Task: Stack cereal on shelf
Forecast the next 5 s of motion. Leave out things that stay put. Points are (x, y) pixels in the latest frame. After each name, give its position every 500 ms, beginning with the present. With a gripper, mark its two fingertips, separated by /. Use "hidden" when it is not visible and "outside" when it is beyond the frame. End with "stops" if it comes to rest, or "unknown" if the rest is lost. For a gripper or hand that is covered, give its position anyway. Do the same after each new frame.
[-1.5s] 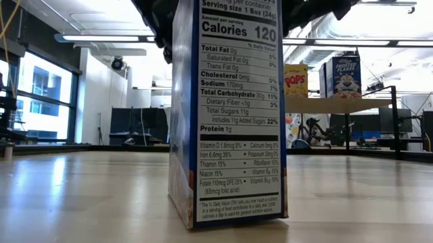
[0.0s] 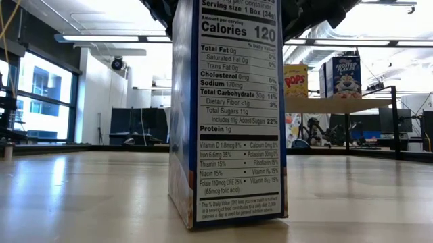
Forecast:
yellow Corn Pops cereal box: hidden hidden hidden hidden hidden hidden (275, 50) (298, 42) (308, 54) (308, 58) (304, 65)
robot's left gripper: (217, 63)/(219, 57) (217, 63)/(219, 57) (219, 61)/(221, 55) (219, 62)/(222, 53) (219, 60)/(222, 49) (215, 41)/(218, 28) (210, 25)/(212, 9) (202, 9)/outside (195, 7)/outside stops
robot's right gripper: (228, 47)/(226, 59) (228, 48)/(226, 58) (228, 49)/(226, 57) (227, 49)/(226, 57) (230, 53)/(229, 61) (241, 42)/(239, 51) (268, 20)/(266, 27) (297, 13)/(297, 19) (307, 36)/(309, 40) (312, 33)/(315, 38) (306, 46)/(312, 48)

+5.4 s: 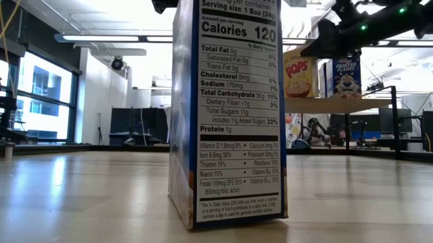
robot's right gripper: (301, 54)/(307, 56) (301, 58)/(308, 60) (299, 57)/(307, 59) (298, 56)/(308, 59) (298, 51)/(307, 54) (302, 34)/(312, 38) (305, 12)/(311, 21) (302, 2)/(304, 17) (302, 17)/(303, 34) (301, 50)/(309, 60) (291, 69)/(302, 75)

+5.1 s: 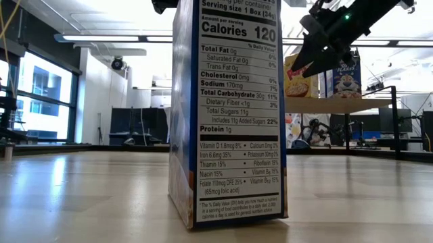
robot's right gripper: (292, 70)/(302, 76) (293, 74)/(304, 79) (295, 78)/(307, 82) (296, 79)/(308, 82) (292, 74)/(304, 81) (279, 5)/(285, 20) outside/(289, 4) (297, 33)/(308, 42) (296, 68)/(310, 70) (297, 80)/(311, 79) (298, 81)/(312, 81)

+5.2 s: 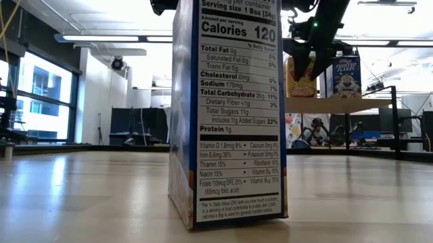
robot's left gripper: (194, 10)/outside (192, 12)/outside (192, 12)/outside (184, 9)/outside (165, 8)/outside (148, 20)/(143, 7) (127, 40)/(119, 27) (120, 57)/(110, 45) (120, 65)/(109, 55) stops
robot's right gripper: (296, 81)/(310, 80) (295, 79)/(309, 78) (293, 79)/(307, 79) (286, 60)/(298, 62) (282, 49)/(293, 52) (281, 49)/(293, 52) (278, 47)/(290, 52) (265, 30)/(275, 42) outside/(258, 5) outside outside

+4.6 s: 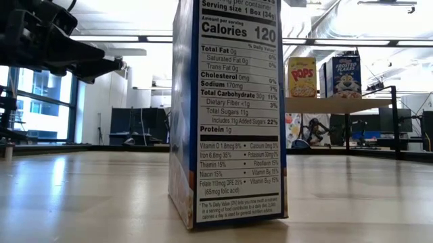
blue Frosted Flakes cereal box: (227, 105) (227, 105) (227, 105) (227, 105) (227, 105) (227, 105) (227, 105) (229, 105) (234, 104) (237, 92) (247, 52)
robot's right gripper: outside outside outside outside outside outside outside outside/(243, 22) (188, 9)/(254, 63) (219, 32)/(254, 60) outside/(252, 19)

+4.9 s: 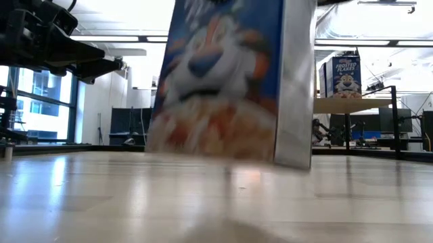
blue Frosted Flakes cereal box: (235, 59) (291, 22) (300, 3) (279, 0) (307, 12) (353, 43) (374, 81) (382, 113) (392, 121) (400, 126) (400, 126)
robot's left gripper: (119, 65)/(106, 56) (120, 62)/(108, 52) (121, 61)/(112, 51) (116, 55)/(100, 44) (116, 54)/(98, 42) (116, 56)/(99, 41) (116, 57)/(99, 42) (117, 59)/(102, 46) (119, 65)/(107, 49) (121, 66)/(113, 54) (118, 71)/(110, 59)
robot's right gripper: (219, 2)/(250, 34) outside outside outside outside (350, 21)/(348, 31) (369, 70)/(368, 77) (373, 99)/(375, 104) (385, 110)/(389, 114) (395, 109)/(401, 117) (386, 93)/(393, 101)

